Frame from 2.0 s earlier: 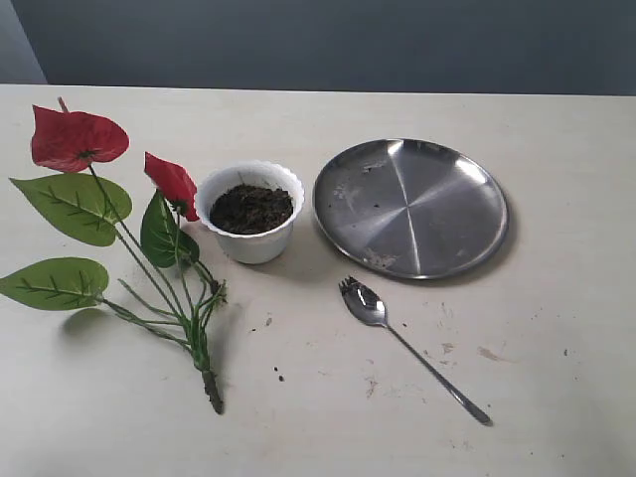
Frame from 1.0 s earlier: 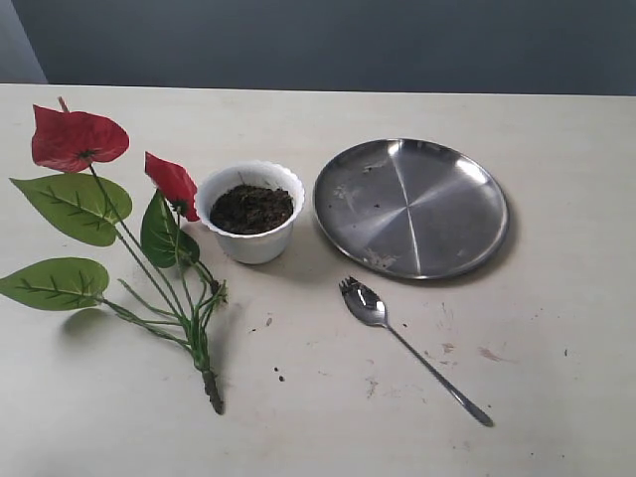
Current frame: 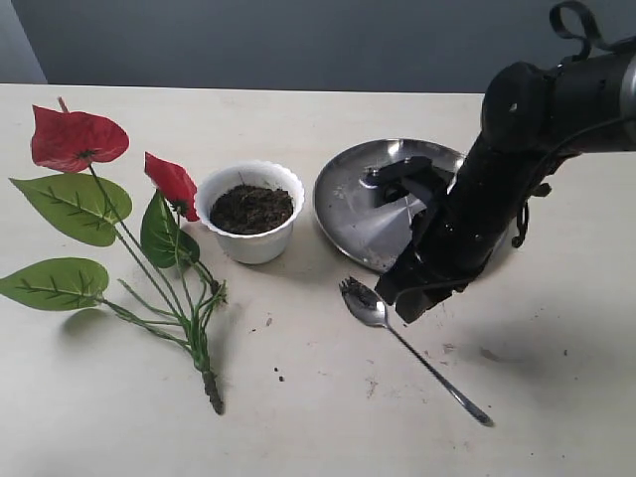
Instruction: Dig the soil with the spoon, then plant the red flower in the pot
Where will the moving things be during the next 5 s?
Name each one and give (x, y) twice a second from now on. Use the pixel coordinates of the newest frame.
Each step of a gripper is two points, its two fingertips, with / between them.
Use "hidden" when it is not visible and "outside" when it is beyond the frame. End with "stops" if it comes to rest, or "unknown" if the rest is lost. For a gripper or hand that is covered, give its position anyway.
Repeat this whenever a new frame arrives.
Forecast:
long metal spoon: (409, 346) (409, 346) (409, 346) (411, 357) (413, 228) (394, 141) (328, 145) (292, 146) (284, 151) (289, 144) (273, 136)
robot's right gripper: (397, 320)/(417, 306) (385, 346)/(404, 327) (389, 354)/(405, 338) (401, 361)/(403, 359) (405, 237)/(407, 234) (374, 123)/(373, 120) (317, 131)/(315, 129) (298, 151)/(295, 149) (291, 140)/(288, 139) (285, 161)/(282, 160) (295, 150)/(294, 147)

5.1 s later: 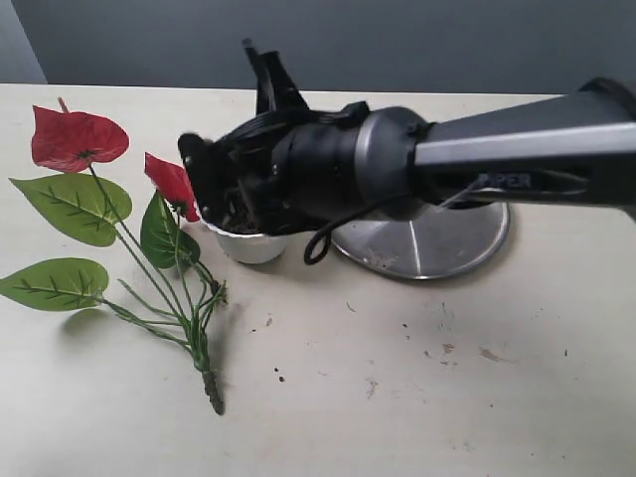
long metal spoon: (270, 134) (396, 133) (406, 166) (398, 197) (391, 207) stops
red flower with green leaves: (116, 238) (116, 238) (116, 238) (116, 238) (116, 238) (116, 238) (116, 238) (116, 238) (116, 238) (114, 240) (103, 235)
robot's right gripper: (300, 132)/(299, 129) (398, 121)/(400, 119) (400, 169)/(402, 167) (396, 188)/(401, 184) (393, 168)/(408, 157) (248, 175)/(267, 164) (150, 257)/(190, 222) (161, 285)/(200, 256) (139, 286)/(179, 260) (150, 304)/(188, 278) (168, 297)/(170, 296)

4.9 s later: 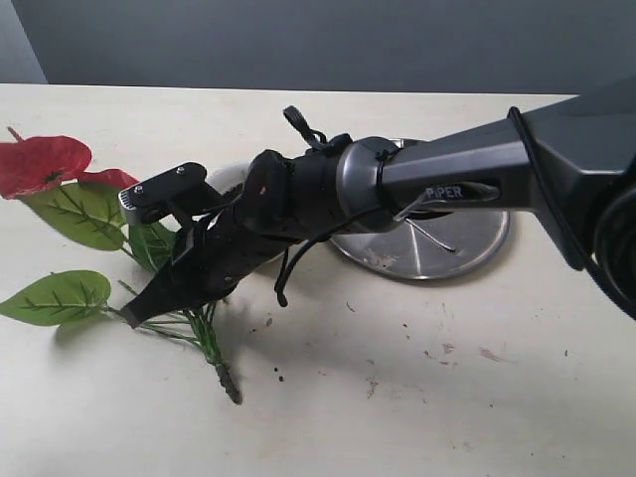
red flower with green leaves: (106, 248) (90, 179) (72, 104) (109, 5) (258, 0) (238, 0) (248, 20) (224, 45) (214, 73) (207, 80) (211, 80)
robot's right gripper: (168, 298)/(171, 295) (151, 271)/(153, 270) (106, 158)/(108, 157) outside outside outside (267, 67)/(269, 66) (249, 92)/(251, 91) (242, 141)/(244, 140) (236, 165)/(238, 164) (238, 175)/(240, 175)

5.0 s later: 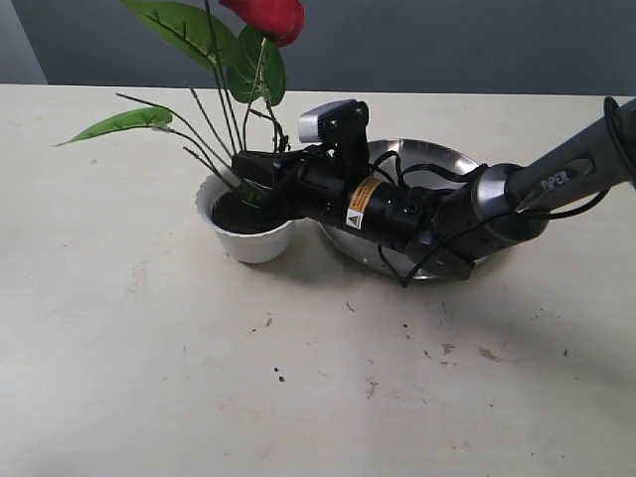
red flower with green leaves: (211, 80) (210, 80) (215, 80) (207, 83) (200, 87) (215, 81) (236, 80) (240, 78) (235, 82) (235, 92) (250, 94)
robot's right gripper: (238, 175)/(240, 175) (241, 174)/(243, 173) (244, 173)/(245, 173) (240, 180)/(252, 175) (239, 183)/(254, 177) (238, 185)/(265, 174) (251, 187)/(256, 185) (256, 187)/(258, 186) (241, 197)/(255, 189) (245, 204)/(277, 181) (256, 197)/(258, 195)

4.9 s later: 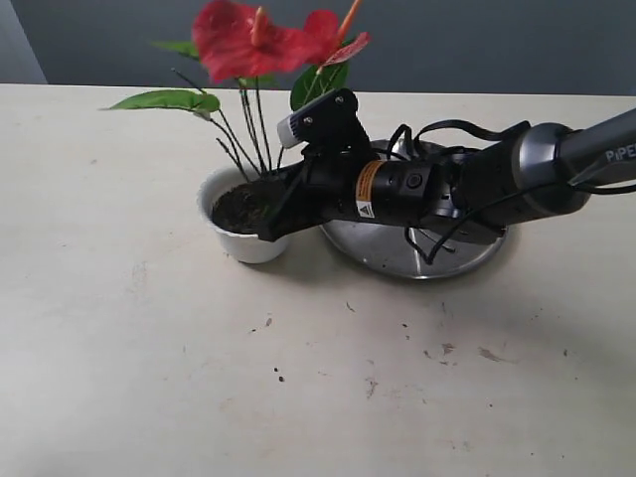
red flower with green leaves: (252, 93) (242, 96) (221, 92) (215, 91) (179, 97) (255, 83) (266, 84) (235, 96) (224, 97) (211, 97) (198, 101)
robot's right gripper: (259, 195)/(266, 190) (249, 206)/(252, 204) (243, 200)/(245, 199) (240, 201)/(246, 197) (222, 208)/(248, 190) (240, 206)/(272, 184) (249, 208)/(280, 185) (242, 198)/(253, 191) (235, 205)/(236, 204) (232, 208)/(234, 207) (232, 214)/(234, 213)

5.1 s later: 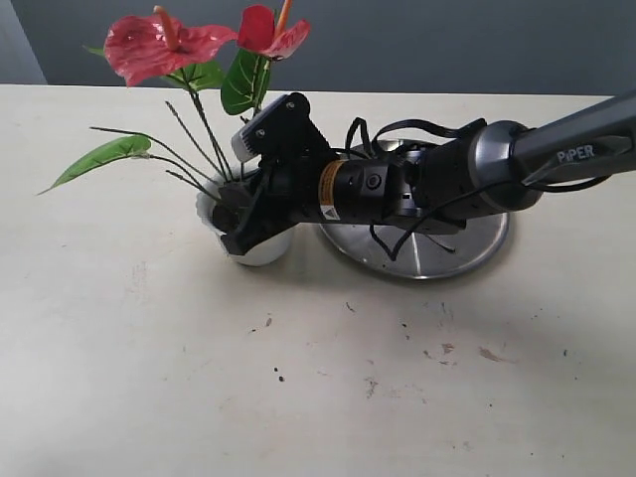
red flower with green leaves: (195, 102) (190, 105) (138, 127) (187, 107) (242, 92) (263, 90) (267, 94) (284, 94) (300, 94) (289, 88) (281, 83)
robot's right gripper: (233, 215)/(234, 213) (231, 215)/(232, 214) (220, 228)/(236, 211) (221, 229)/(242, 205) (252, 222)/(274, 196) (251, 219)/(270, 199) (252, 228)/(265, 206) (262, 226)/(274, 202) (269, 221)/(289, 179) (258, 196)/(278, 157) (261, 191)/(281, 152)

